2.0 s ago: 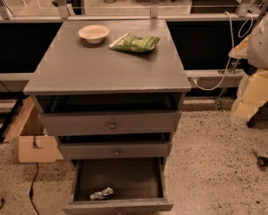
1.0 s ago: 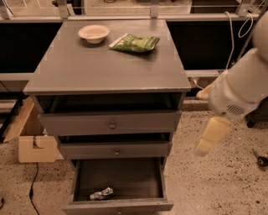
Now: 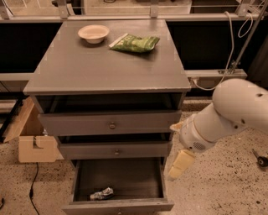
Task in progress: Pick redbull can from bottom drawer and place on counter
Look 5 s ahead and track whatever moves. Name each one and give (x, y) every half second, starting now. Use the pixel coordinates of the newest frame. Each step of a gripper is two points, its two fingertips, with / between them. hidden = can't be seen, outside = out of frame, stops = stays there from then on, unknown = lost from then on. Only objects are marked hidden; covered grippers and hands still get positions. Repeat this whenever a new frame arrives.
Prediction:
robot gripper with yellow fingers: (170, 127)/(170, 179) (153, 148)/(153, 195) (143, 159)/(141, 204) (137, 164)/(135, 208) (134, 167)/(133, 207) (128, 170)/(128, 207) (121, 173)/(121, 208) (119, 171)/(119, 204) (117, 170)/(117, 204) (113, 166)/(112, 200) (111, 164)/(109, 196)

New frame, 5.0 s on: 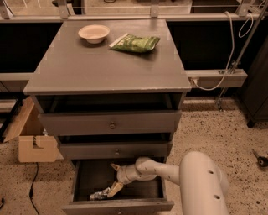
silver and blue Red Bull can: (102, 194) (102, 194) (102, 194) (102, 194) (101, 196) (101, 192) (102, 189) (110, 190) (121, 192) (127, 192) (133, 189)
robot gripper with yellow fingers: (111, 164)/(109, 196) (110, 164)/(107, 196) (108, 167)/(106, 198) (105, 171)/(104, 201) (100, 177)/(100, 202) (101, 180)/(100, 198) (102, 182)/(101, 195) (109, 183)/(109, 197) (121, 184)/(121, 199) (127, 184)/(126, 199) (131, 182)/(131, 198)

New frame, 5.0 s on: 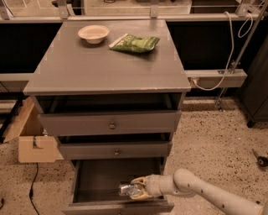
silver and blue Red Bull can: (133, 189) (139, 184) (147, 176) (150, 167) (150, 163) (157, 135) (163, 104) (155, 80) (145, 66) (134, 63) (124, 61)
robot gripper with yellow fingers: (131, 182)/(131, 198) (138, 176)/(138, 193) (147, 166)/(146, 186) (149, 156)/(149, 178) (149, 152)/(149, 173) (157, 124)/(157, 146) (164, 93)/(163, 116) (157, 70)/(156, 91) (147, 57)/(146, 76) (138, 54)/(134, 72) (127, 53)/(123, 69)

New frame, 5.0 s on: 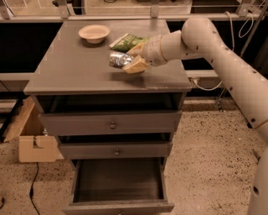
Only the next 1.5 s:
robot gripper with yellow fingers: (127, 53)/(123, 69) (124, 51)/(119, 66) (128, 42)/(121, 71) (133, 35)/(123, 77)

